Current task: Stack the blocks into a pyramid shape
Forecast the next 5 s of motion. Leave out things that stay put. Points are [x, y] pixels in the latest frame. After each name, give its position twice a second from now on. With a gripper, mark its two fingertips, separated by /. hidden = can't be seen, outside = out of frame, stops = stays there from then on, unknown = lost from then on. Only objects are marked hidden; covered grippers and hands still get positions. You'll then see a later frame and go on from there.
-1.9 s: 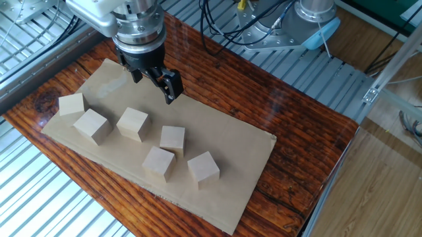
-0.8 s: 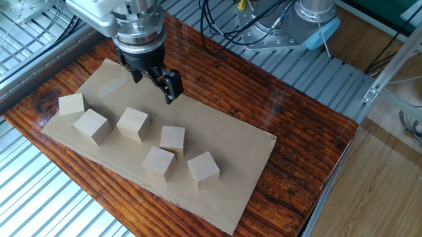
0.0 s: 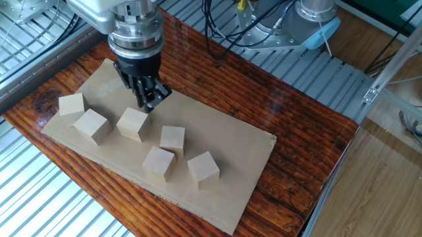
gripper: [146, 105]/[146, 105] [140, 108]/[140, 108] [136, 108]/[136, 108] [138, 108]/[137, 107] [136, 109]/[136, 109] [142, 110]/[139, 108] [147, 104]/[144, 103] [146, 107]/[142, 106] [144, 104]/[142, 103] [146, 98]/[144, 98] [143, 101]/[141, 101]

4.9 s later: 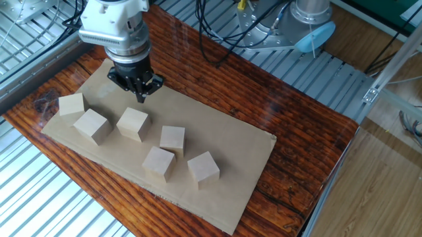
gripper: [143, 100]/[141, 99] [141, 103]/[138, 103] [142, 103]/[139, 103] [142, 113]/[139, 112] [138, 101]/[135, 100] [137, 87]/[133, 87] [138, 84]/[135, 84] [138, 86]/[135, 86] [136, 92]/[133, 92] [136, 96]/[133, 96] [134, 101]/[131, 101]

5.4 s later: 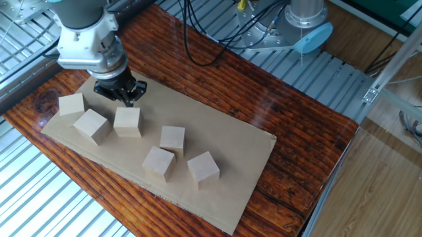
wooden cube block: [128, 122] [126, 129] [123, 137] [121, 142] [121, 142] [119, 142] [114, 140] [108, 138] [106, 136] stops
gripper: [133, 106]/[130, 106] [133, 115]/[130, 115] [131, 123]/[129, 123] [142, 128]/[140, 127] [147, 136]/[144, 135] [137, 145]/[134, 144] [126, 144]/[124, 143] [122, 143]/[119, 142] [119, 140]/[117, 140] [127, 140]/[124, 139] [132, 126]/[129, 125]

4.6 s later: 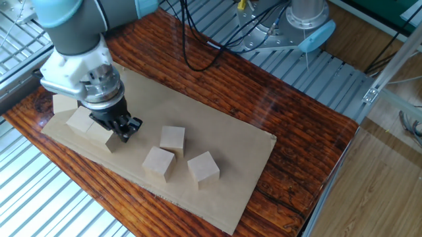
gripper: [128, 140]/[125, 139] [132, 125]/[129, 125] [114, 106]/[112, 106] [102, 92]/[101, 92] [104, 91]/[102, 91] [104, 98]/[102, 97] [87, 86]/[86, 86] [77, 78]/[76, 77] [68, 77]/[67, 77] [61, 84]/[59, 84] [59, 94]/[57, 93]

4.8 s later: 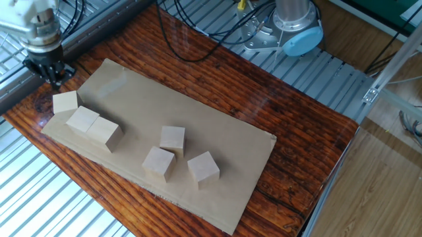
wooden cube block: [68, 107] [68, 109] [69, 112] [70, 115] [72, 118] stops
gripper: [59, 91]/[58, 90] [59, 96]/[57, 96] [62, 99]/[60, 98] [64, 102]/[63, 102] [64, 105]/[62, 104] [53, 107]/[51, 106] [43, 117]/[39, 116] [35, 129]/[31, 128] [37, 138]/[33, 137] [44, 140]/[41, 139] [49, 139]/[46, 138]

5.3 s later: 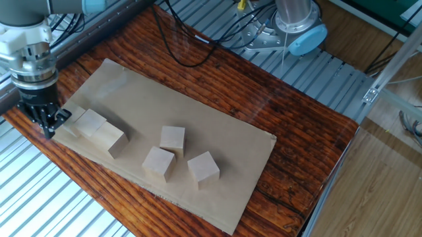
gripper: [52, 137]/[49, 136] [55, 137]/[52, 136] [58, 135]/[55, 134] [63, 135]/[61, 134] [66, 133]/[64, 133] [60, 138]/[56, 137] [57, 137]/[55, 136] [71, 126]/[70, 125] [79, 119]/[78, 119] [72, 113]/[70, 112] [95, 125]/[82, 122]

